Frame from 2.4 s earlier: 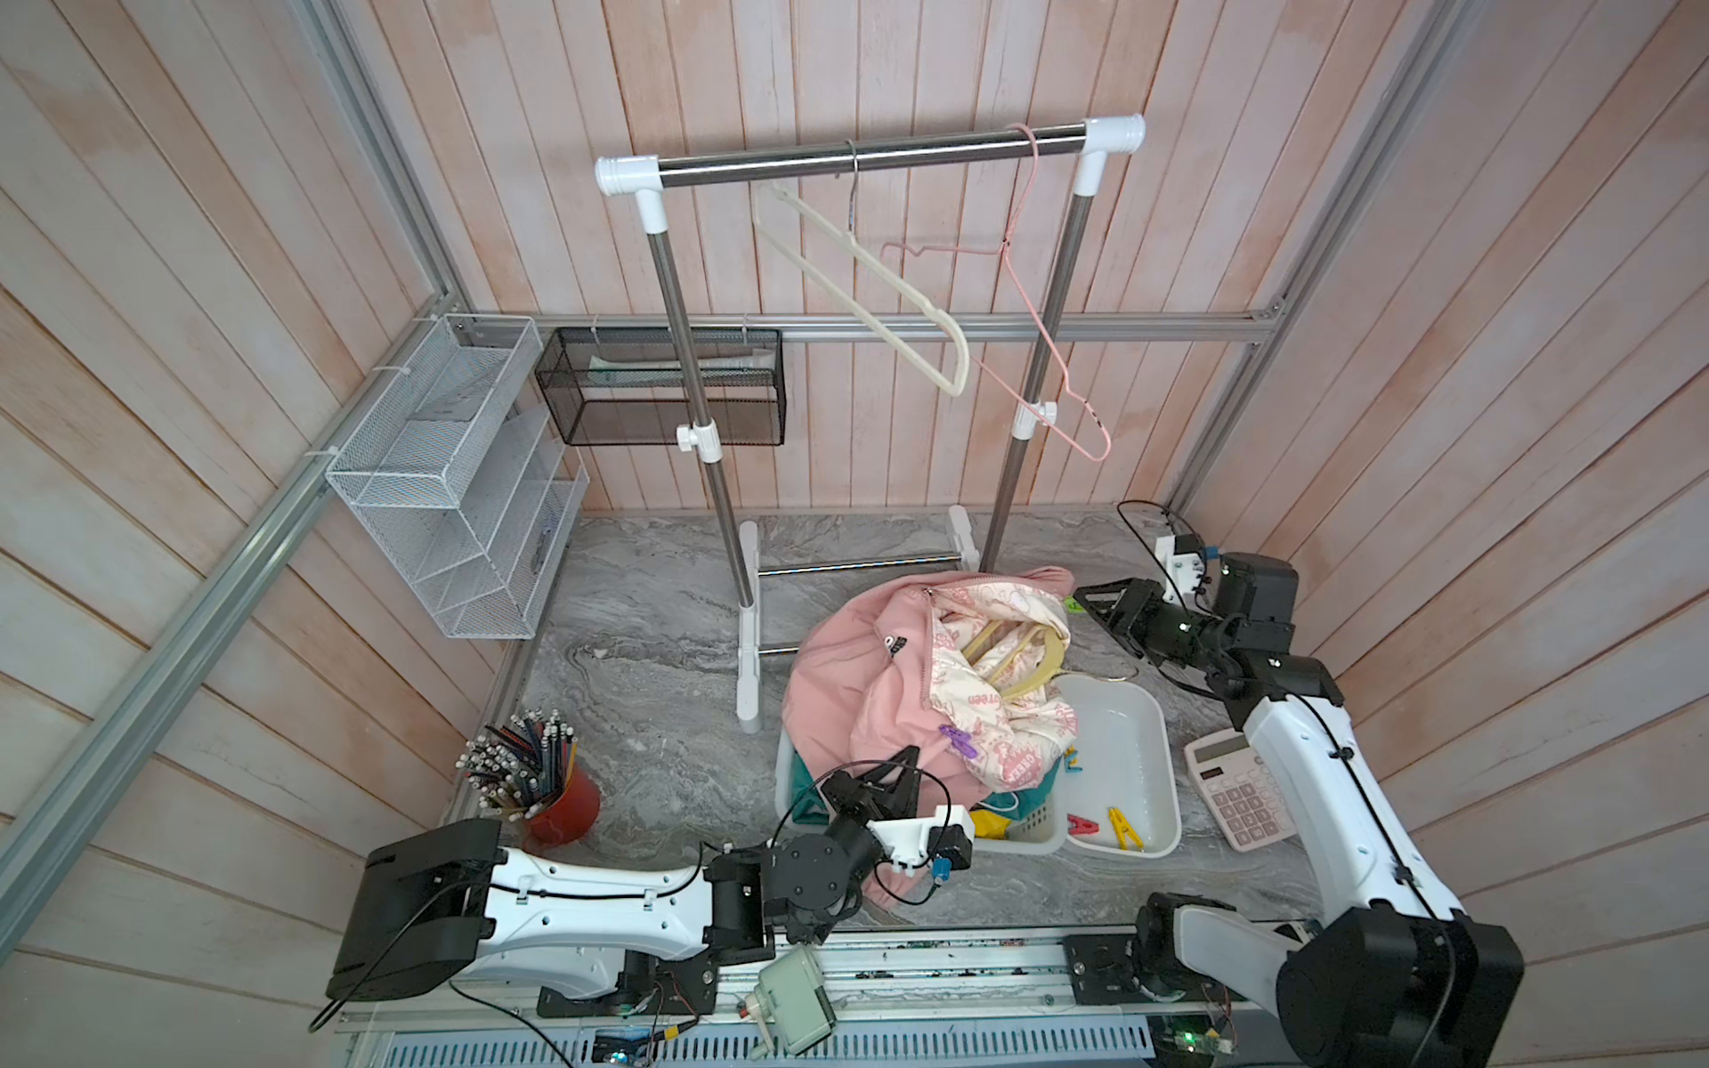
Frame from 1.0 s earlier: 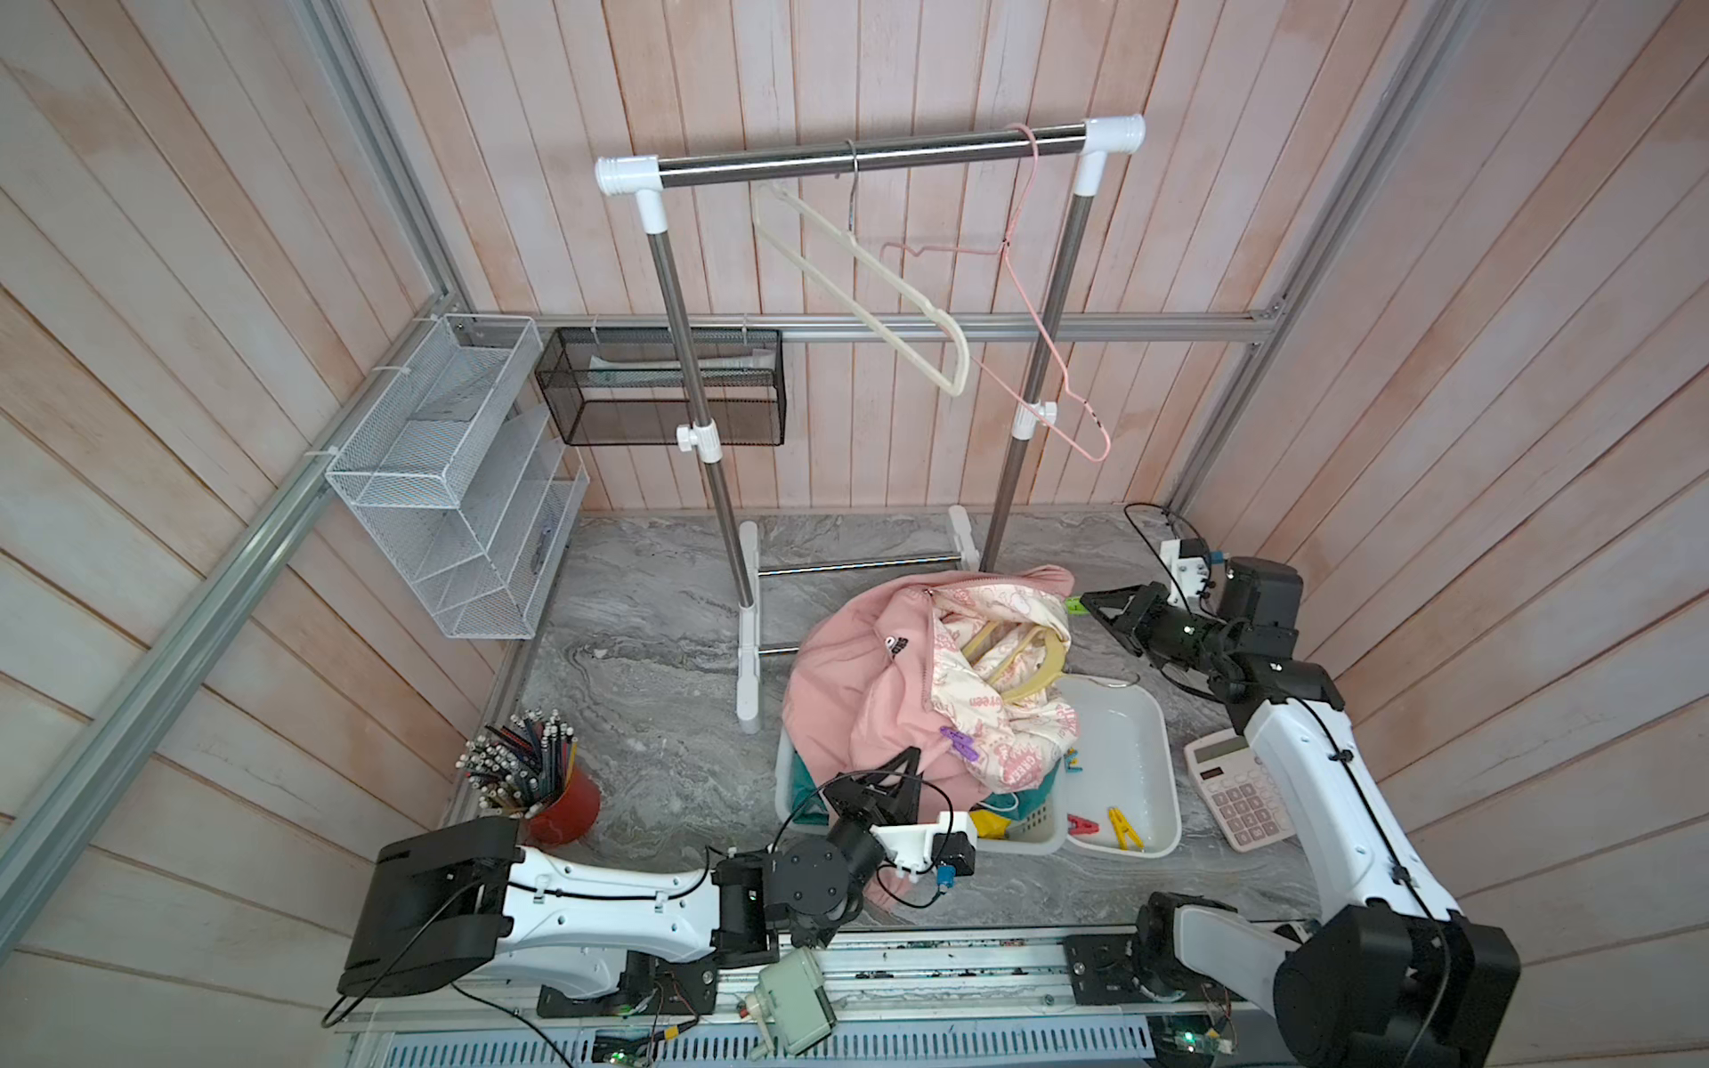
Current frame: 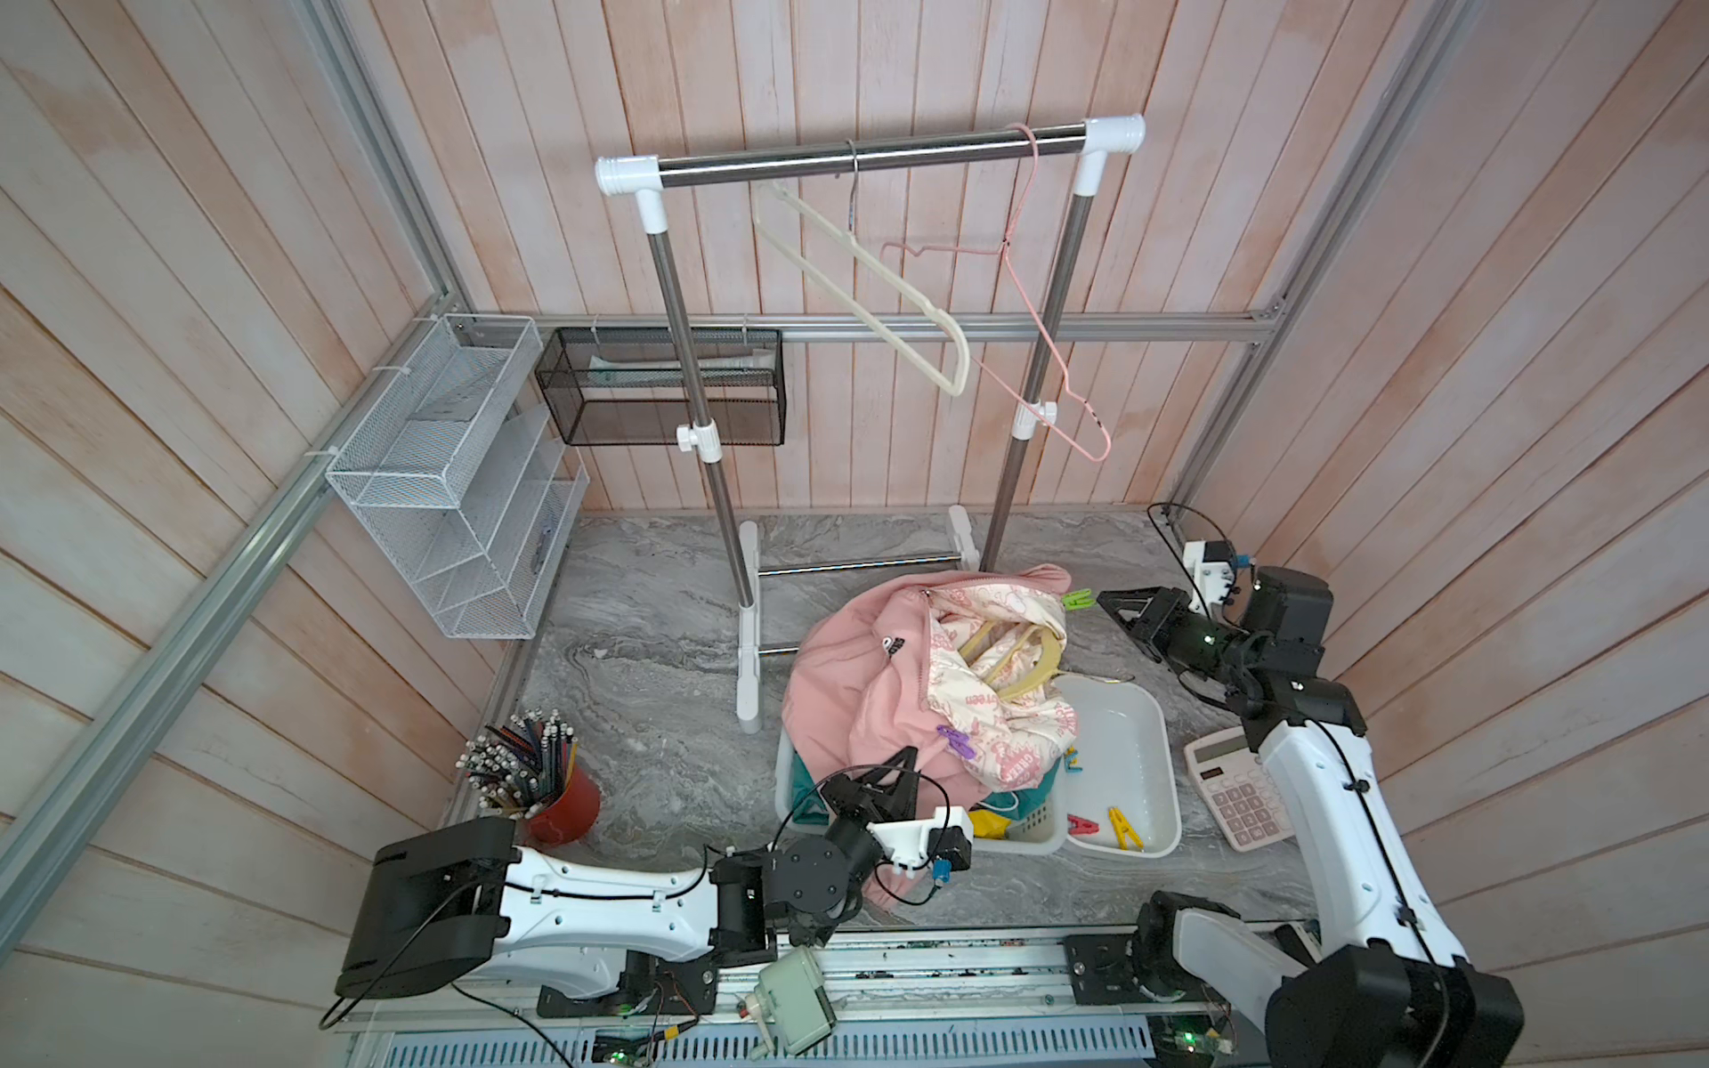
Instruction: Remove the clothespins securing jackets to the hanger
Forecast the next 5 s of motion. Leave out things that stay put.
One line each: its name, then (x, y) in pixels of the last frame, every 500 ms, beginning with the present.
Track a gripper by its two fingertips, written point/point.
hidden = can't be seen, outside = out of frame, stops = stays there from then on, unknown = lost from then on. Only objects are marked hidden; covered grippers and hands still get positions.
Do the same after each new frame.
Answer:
green clothespin: (1081, 598) (1079, 599) (1079, 604) (1080, 606) (1084, 606) (1084, 606) (1085, 606) (1094, 608) (1104, 660) (1084, 767) (1084, 798)
purple clothespin: (956, 740) (959, 741) (962, 745) (964, 748) (964, 748) (961, 750) (961, 750) (961, 750) (956, 747) (948, 728) (935, 691)
yellow hanger: (1015, 659) (1015, 660) (1018, 663) (1020, 665) (1020, 665) (1020, 667) (1020, 667) (1020, 667) (1016, 663) (1008, 649) (992, 617)
robot's left gripper: (915, 752)/(916, 754) (920, 752)/(921, 754) (919, 753)/(920, 755) (922, 756)/(923, 758) (923, 757)/(924, 758) (920, 760)/(921, 762) (920, 760)/(921, 761) (920, 760)/(920, 762) (915, 758)/(916, 760) (909, 748)/(911, 750) (902, 713)/(904, 715)
robot's right gripper: (1101, 596)/(1108, 605) (1092, 596)/(1102, 612) (1085, 600)/(1093, 617) (1082, 594)/(1088, 612) (1084, 592)/(1089, 607) (1087, 587)/(1091, 600) (1089, 590)/(1091, 597) (1107, 589)/(1108, 592) (1122, 654)/(1125, 657) (1095, 711)/(1116, 736) (1082, 646)/(1110, 647)

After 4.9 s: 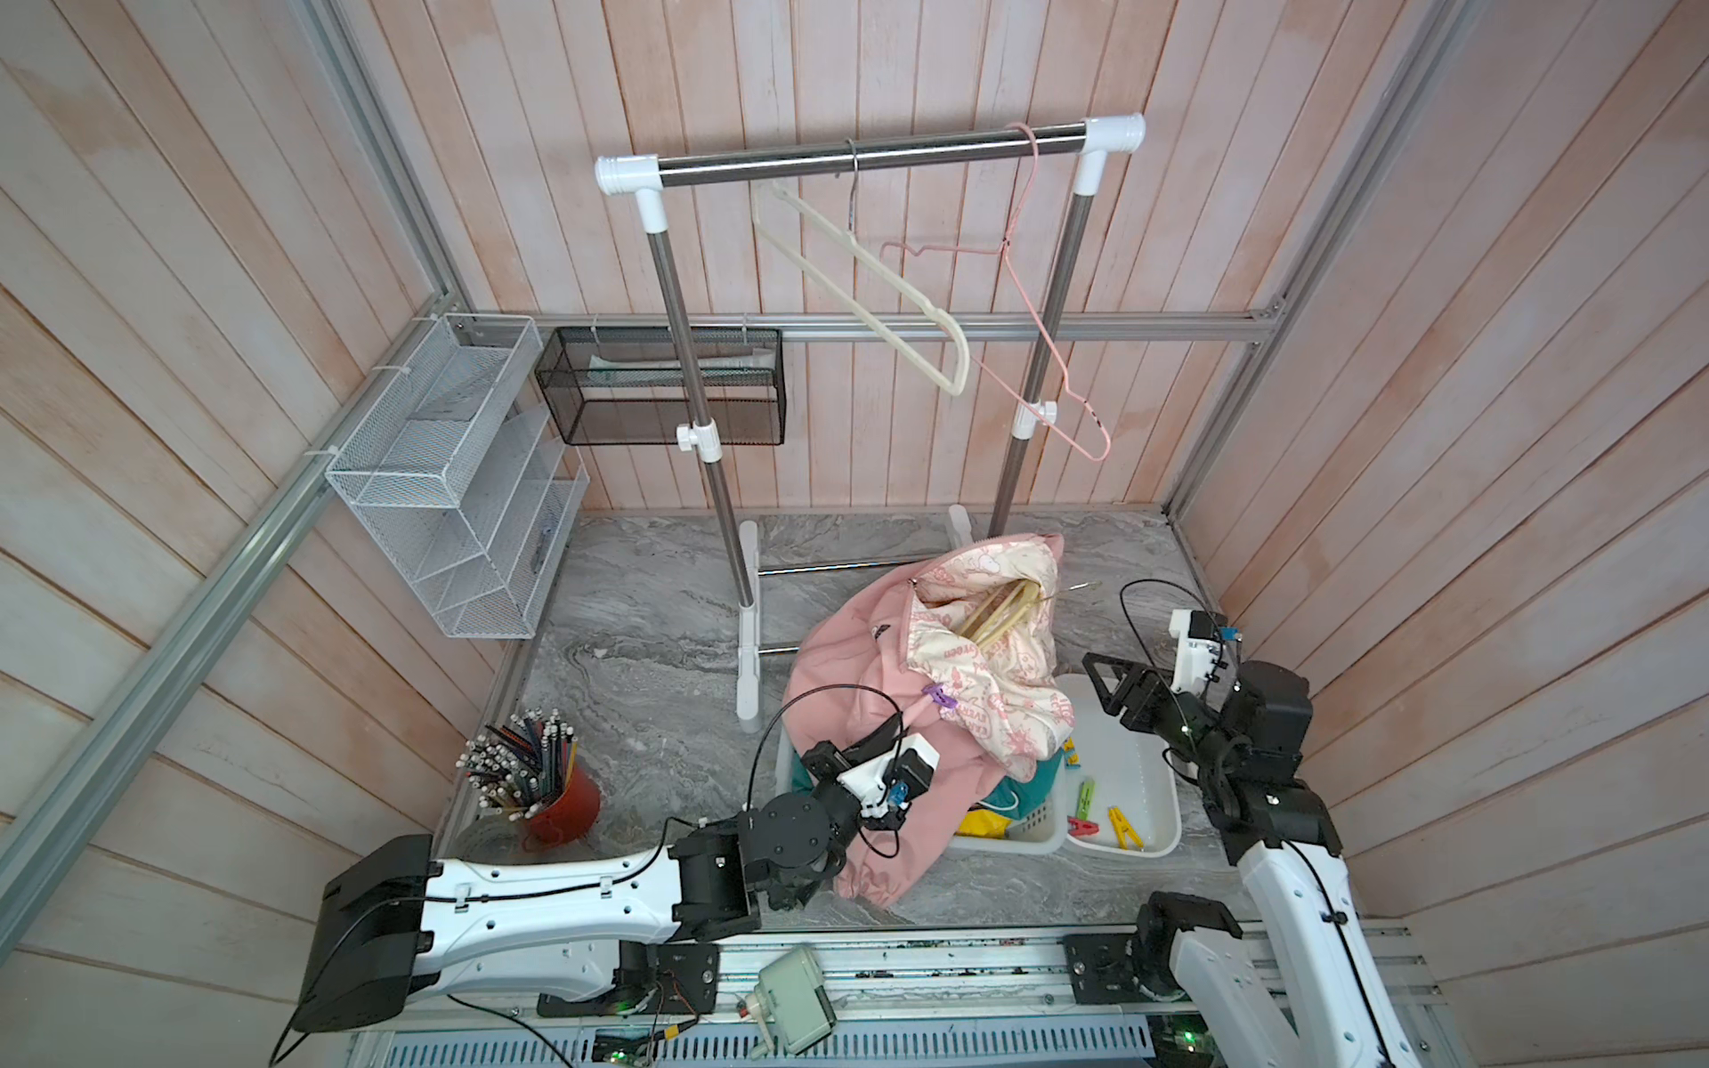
purple clothespin: (940, 697) (921, 676) (916, 671) (916, 673) (916, 667) (913, 665) (913, 667) (911, 662) hidden hidden hidden
robot's left gripper: (903, 718)/(905, 720) (889, 702)/(891, 703) (893, 707)/(896, 708) (895, 709)/(897, 711) (887, 694)/(918, 719) (875, 629)/(924, 663) (904, 648)/(941, 677) (908, 644)/(932, 663) (915, 647)/(923, 654) (967, 674)/(976, 684) (1083, 812)/(1090, 824)
robot's right gripper: (1088, 657)/(1115, 664) (1073, 619)/(1102, 609) (1009, 590)/(1039, 569) (985, 567)/(1006, 551) (980, 559)/(981, 558) stops

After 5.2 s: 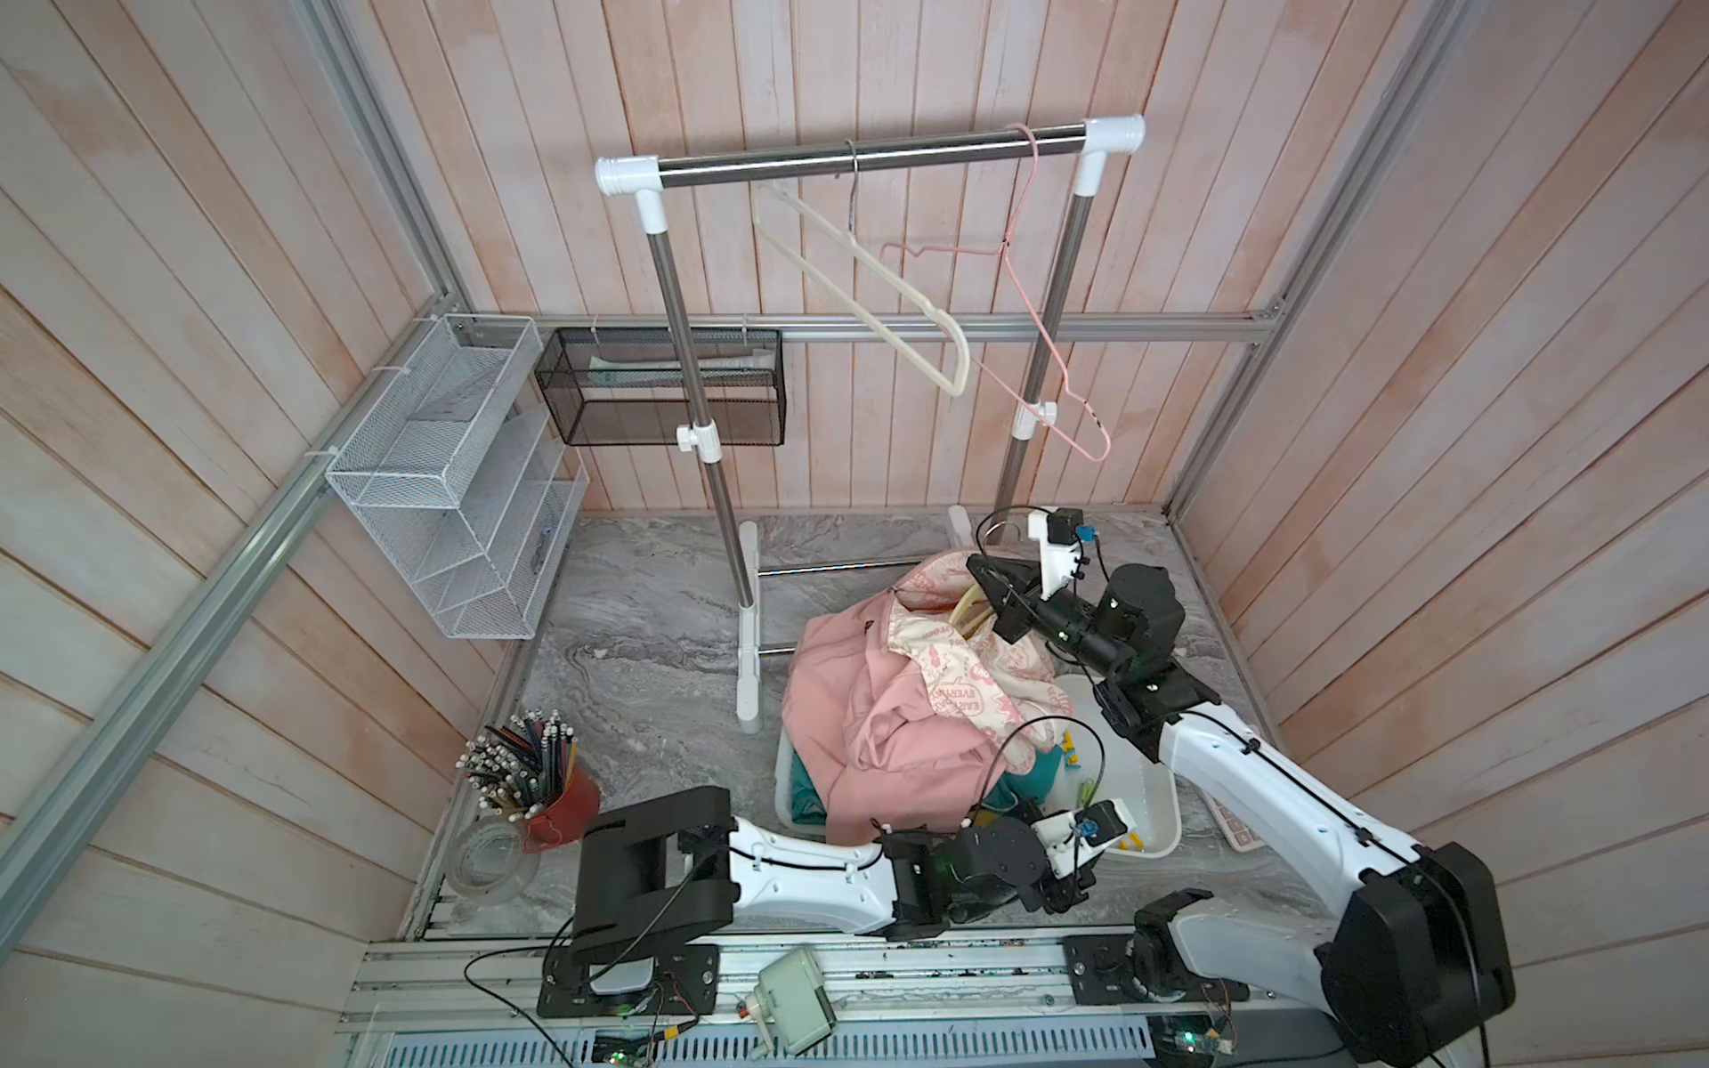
robot's left gripper: (1109, 821)/(1115, 833) (1125, 790)/(1133, 801) (1119, 777)/(1159, 832) (1049, 809)/(1096, 878) (876, 817)/(932, 851) (859, 798)/(868, 801) (861, 762)/(880, 771) (841, 704)/(894, 729) (862, 710)/(895, 729) (879, 733)/(880, 734) (859, 727)/(860, 728)

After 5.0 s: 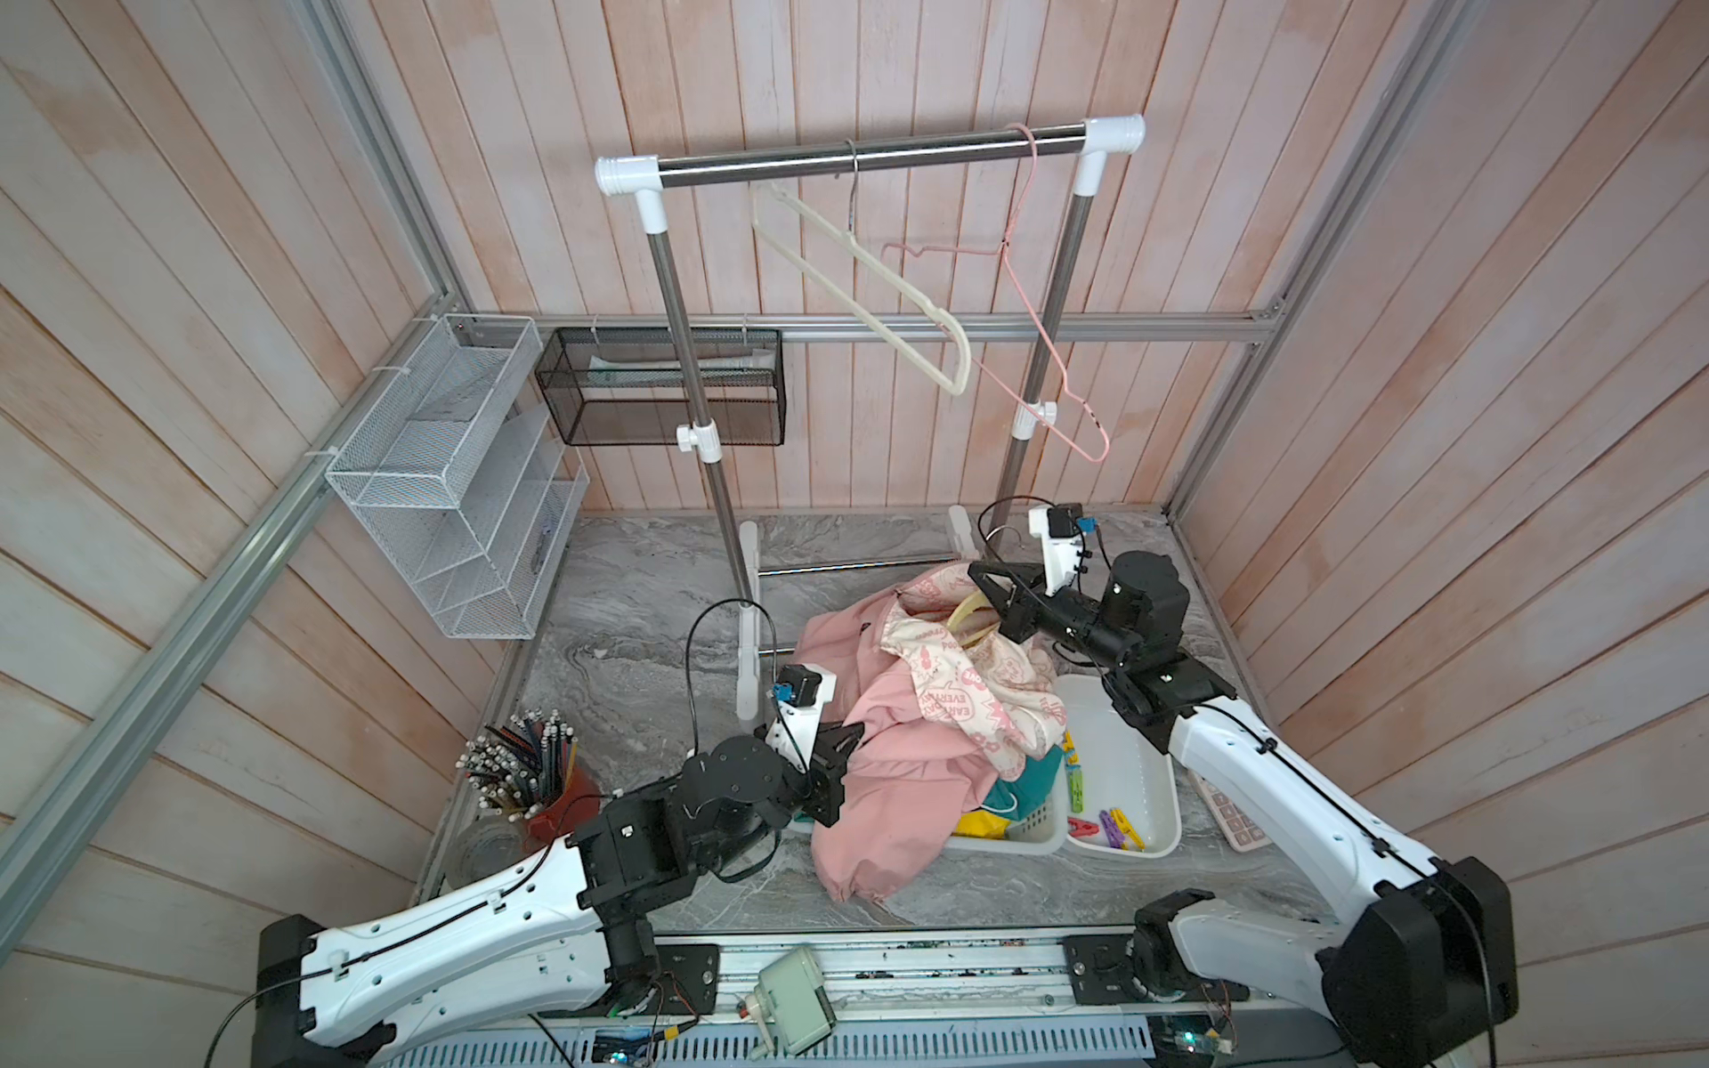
yellow hanger: (964, 622) (971, 621) (980, 617) (976, 614) (953, 614) (951, 614) (949, 612) (948, 609) (949, 606) (941, 606) (934, 606)
robot's left gripper: (859, 727)/(860, 728) (843, 723)/(868, 737) (856, 728)/(871, 737) (839, 726)/(840, 727) (812, 706)/(860, 732) (850, 683)/(882, 704) (859, 699)/(860, 700) (841, 710)/(841, 710) (852, 721)/(853, 721) (837, 652)/(890, 683) (846, 618)/(882, 640)
robot's right gripper: (974, 566)/(975, 566) (994, 553)/(995, 552) (999, 550)/(1000, 550) (1017, 536)/(1017, 536) (997, 535)/(998, 535) (995, 534)/(996, 534) (992, 537)/(993, 537) (1016, 526)/(1017, 526) (1025, 516)/(1026, 516) (998, 516)/(998, 516) (989, 513)/(990, 513)

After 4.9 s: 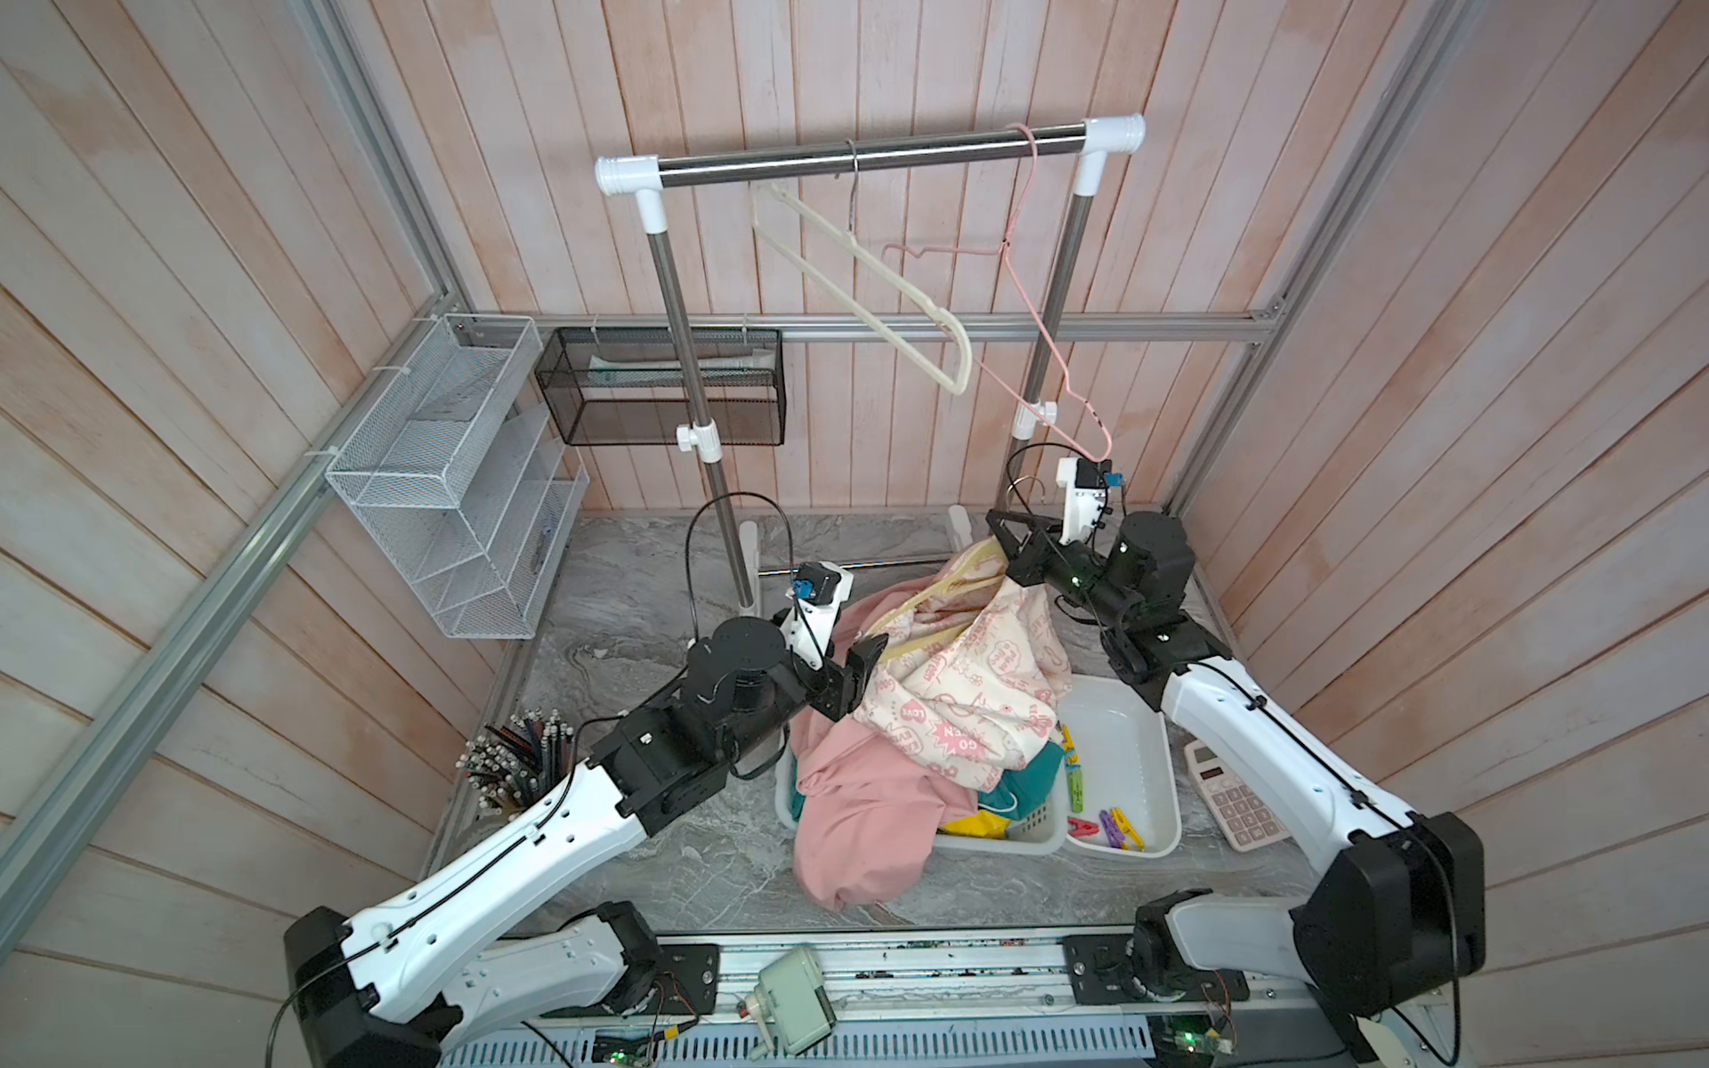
yellow hanger: (935, 606) (930, 606) (919, 600) (869, 596) (810, 593) (754, 528) (715, 435) (691, 353) (693, 315) (694, 317) (724, 342)
robot's left gripper: (842, 614)/(885, 640) (882, 628)/(883, 628) (871, 628)/(872, 629) (801, 639)/(803, 640) (732, 654)/(734, 655) (692, 597)/(694, 598) (665, 534)/(668, 534) (657, 472)/(659, 472) (691, 426)/(693, 426) (680, 425)/(683, 425) (664, 485)/(753, 494)
robot's right gripper: (989, 514)/(990, 514) (984, 515)/(985, 515) (976, 512)/(988, 508) (995, 557)/(1030, 536) (1021, 569)/(1057, 553) (1018, 577)/(1054, 562) (1013, 592)/(1048, 580) stops

